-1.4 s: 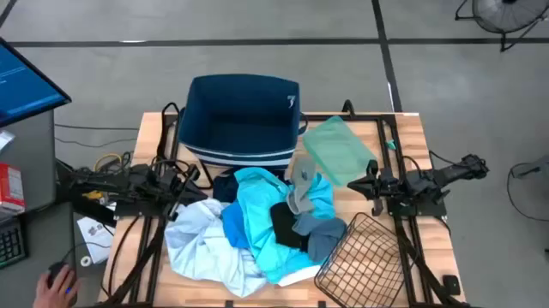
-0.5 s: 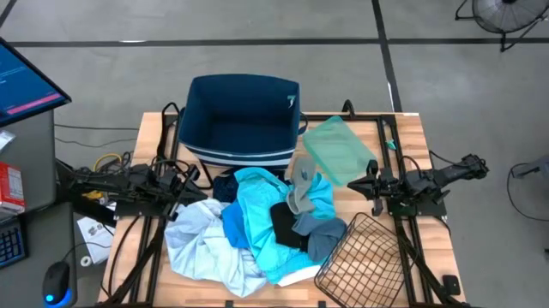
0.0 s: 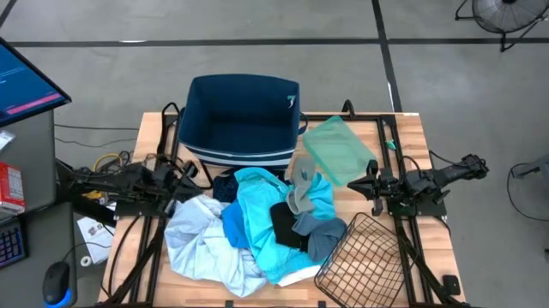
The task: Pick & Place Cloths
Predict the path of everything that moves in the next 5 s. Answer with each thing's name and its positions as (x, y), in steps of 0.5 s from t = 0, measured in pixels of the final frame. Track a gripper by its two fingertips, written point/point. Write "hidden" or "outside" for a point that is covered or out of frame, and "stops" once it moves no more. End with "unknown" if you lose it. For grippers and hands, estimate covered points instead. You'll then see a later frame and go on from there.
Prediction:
blue-gray sock: (321, 234) (321, 234) (321, 234) (321, 234) (321, 234) (321, 234) (321, 234) (321, 234) (320, 234) (320, 225) (334, 168)
robot's left gripper: (202, 192)/(202, 192) (165, 174)/(165, 174) (158, 157)/(158, 158) (190, 150)/(189, 151) (288, 165)/(286, 180) (308, 186)/(306, 201) (226, 142)/(225, 154) (206, 169)/(206, 169) (199, 174)/(199, 174) (192, 169)/(192, 169) (192, 169)/(192, 169)
robot's right gripper: (347, 184)/(347, 184) (347, 184)/(347, 183) (350, 179)/(350, 179) (360, 171)/(359, 170) (361, 173)/(357, 168) (362, 174)/(356, 168) (347, 170)/(348, 158) (325, 213)/(324, 200) (313, 230)/(313, 217) (312, 221)/(312, 221) (338, 128)/(338, 128)

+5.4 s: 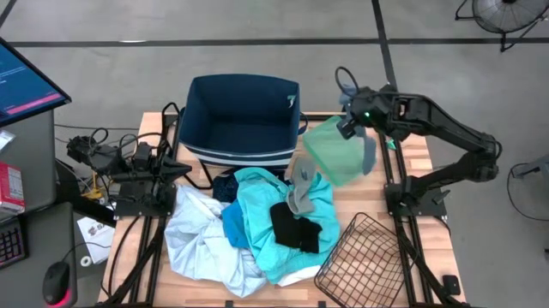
blue-gray sock: (360, 130) (341, 127) (343, 144) (342, 156) (342, 160) stops
light gray sock: (301, 186) (301, 186) (301, 186) (301, 186) (301, 186) (301, 186) (301, 186) (301, 186) (301, 186) (310, 172) (324, 150)
robot's left gripper: (192, 168)/(192, 168) (192, 168)/(192, 168) (192, 168)/(192, 168) (192, 168)/(192, 168) (191, 166)/(191, 166) (195, 166)/(195, 169) (200, 161)/(199, 173) (185, 149)/(183, 161) stops
robot's right gripper: (352, 104)/(352, 104) (350, 96)/(350, 96) (347, 123)/(347, 123) (346, 146)/(346, 146) (347, 153)/(349, 151) (335, 146)/(346, 139) (313, 182)/(321, 171) (295, 216)/(302, 199) (297, 216)/(302, 205) (302, 199)/(302, 199) (331, 135)/(331, 135)

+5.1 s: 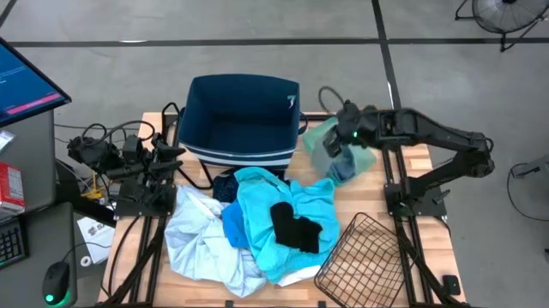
black sock: (293, 229) (293, 229) (293, 229) (293, 229) (293, 229) (293, 229) (293, 229) (293, 229) (293, 228) (306, 195) (328, 139)
robot's right gripper: (334, 126)/(334, 126) (341, 115)/(341, 115) (335, 138)/(335, 138) (341, 147)/(341, 146) (338, 153)/(345, 150) (326, 140)/(338, 133) (303, 205)/(309, 191) (290, 230)/(297, 216) (293, 227)/(294, 225) (300, 195)/(300, 195) (333, 130)/(333, 130)

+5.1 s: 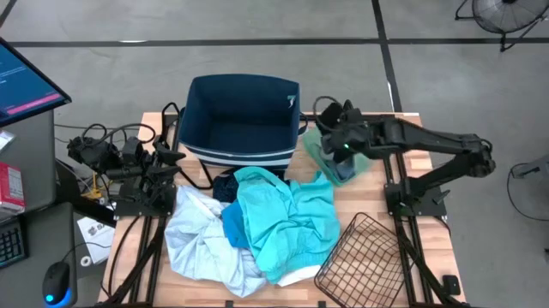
black sock: (332, 128) (337, 154) (338, 158) (339, 158) (340, 159) (343, 159) stops
robot's right gripper: (337, 127)/(337, 127) (340, 144)/(340, 144) (338, 153)/(341, 152) (336, 143)/(344, 140) (337, 156)/(337, 156) (349, 160)/(349, 160) (348, 162)/(348, 162) (355, 144)/(356, 143) (360, 162)/(360, 162) (357, 164)/(357, 164) (344, 140)/(347, 138)

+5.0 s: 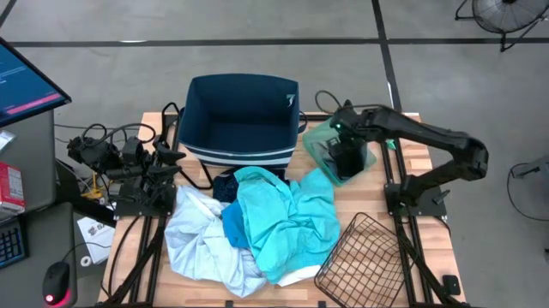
turquoise garment: (287, 223) (287, 223) (287, 223) (287, 223) (287, 223) (287, 223) (287, 216) (298, 196) (316, 191) (322, 215) (329, 240)
robot's left gripper: (186, 156)/(182, 168) (190, 164)/(186, 176) (239, 192)/(237, 212) (267, 204)/(262, 225) (237, 176)/(233, 199) (190, 146)/(185, 167) (191, 151)/(189, 167) (190, 159)/(190, 160) stops
robot's right gripper: (344, 140)/(347, 138) (316, 175)/(323, 166) (318, 199)/(326, 190) (318, 204)/(325, 194) (306, 217)/(313, 205) (304, 221)/(308, 210) (304, 201)/(304, 200) (326, 148)/(326, 148) (359, 184)/(359, 184) (386, 256)/(386, 256) (381, 271)/(381, 271)

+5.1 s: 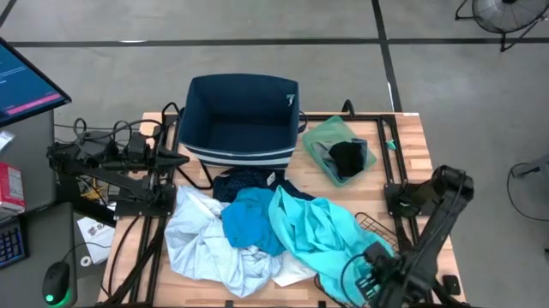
turquoise garment: (330, 245) (332, 245) (334, 245) (335, 246) (335, 247) (338, 243) (350, 246) (356, 257) (354, 261) (356, 261) (359, 259)
robot's right gripper: (379, 273)/(379, 273) (369, 269)/(373, 265) (339, 233)/(356, 218) (305, 231)/(318, 212) (304, 233)/(312, 219) (311, 216)/(311, 216) (365, 216)/(365, 216) (388, 267)/(388, 267) (348, 264)/(348, 264) (358, 265)/(358, 265) (360, 257)/(361, 256)

